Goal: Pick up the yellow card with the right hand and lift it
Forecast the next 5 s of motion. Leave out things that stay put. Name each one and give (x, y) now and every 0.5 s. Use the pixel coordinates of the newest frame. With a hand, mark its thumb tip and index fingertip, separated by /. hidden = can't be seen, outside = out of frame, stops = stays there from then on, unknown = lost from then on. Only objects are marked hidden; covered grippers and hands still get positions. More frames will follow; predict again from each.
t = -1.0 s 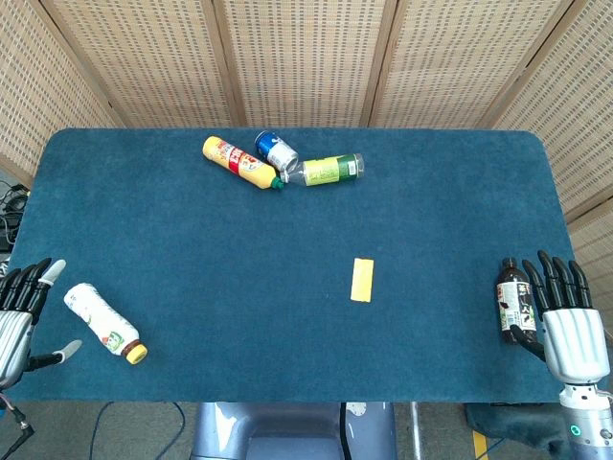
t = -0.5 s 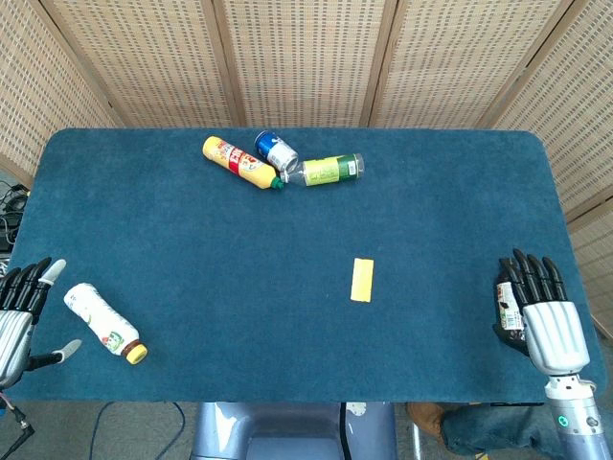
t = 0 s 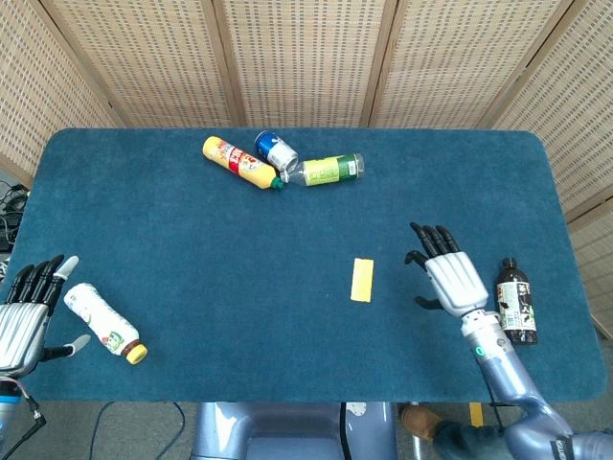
right robot hand: (417, 300)/(406, 262) (386, 300)/(372, 267) (368, 304)/(354, 274) (361, 303)/(349, 275) (363, 295)/(352, 269) (365, 283)/(357, 263) (365, 295)/(355, 279) (364, 294)/(355, 280) (365, 293)/(360, 281) (364, 290)/(359, 283) (367, 274)/(364, 267)

